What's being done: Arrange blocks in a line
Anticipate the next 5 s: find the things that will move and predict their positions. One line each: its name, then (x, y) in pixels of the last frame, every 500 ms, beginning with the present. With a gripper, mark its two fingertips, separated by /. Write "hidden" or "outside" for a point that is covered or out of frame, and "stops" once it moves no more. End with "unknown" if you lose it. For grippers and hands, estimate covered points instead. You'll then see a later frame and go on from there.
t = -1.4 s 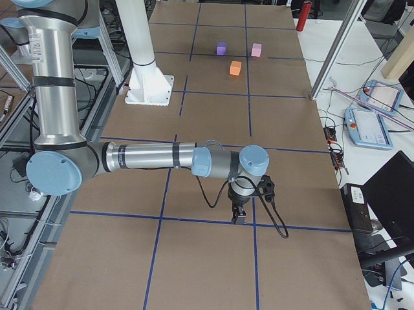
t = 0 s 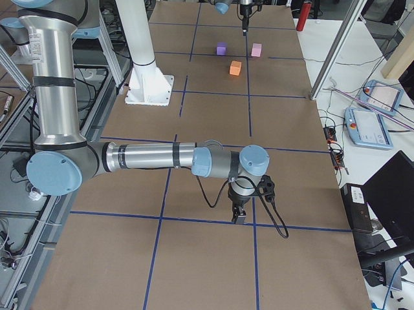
orange block: (235, 68) (235, 68) (235, 68) (236, 61) (238, 51) stops
right gripper: (245, 36)/(245, 30) (240, 62)/(240, 55) (237, 69)/(237, 63) (236, 65)/(236, 59) (238, 54)/(238, 48) (239, 52)/(239, 46) (240, 50)/(240, 44) (244, 36)/(244, 30) (251, 10)/(251, 5) outside outside

